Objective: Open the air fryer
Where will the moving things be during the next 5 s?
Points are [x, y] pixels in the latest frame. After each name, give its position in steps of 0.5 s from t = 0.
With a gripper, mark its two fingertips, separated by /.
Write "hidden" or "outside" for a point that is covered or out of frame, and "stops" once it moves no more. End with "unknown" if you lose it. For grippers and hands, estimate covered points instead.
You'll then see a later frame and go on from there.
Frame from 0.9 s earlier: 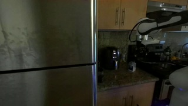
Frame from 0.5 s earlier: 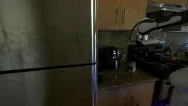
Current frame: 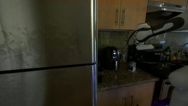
black air fryer basket with silver handle: [110, 64] [110, 64] [110, 64] [110, 64] [110, 64] [110, 64] [110, 64] [111, 64] [112, 65] [114, 66] [114, 66]
robot gripper: [134, 62]/[143, 63] [128, 64]/[137, 65] [124, 65]/[132, 66] [120, 65]/[128, 66] [116, 65]/[124, 66] [113, 65]/[121, 65] [113, 65]/[119, 65] [114, 65]/[118, 65] [116, 66]/[120, 66] [118, 67]/[122, 67] [123, 64]/[129, 65]

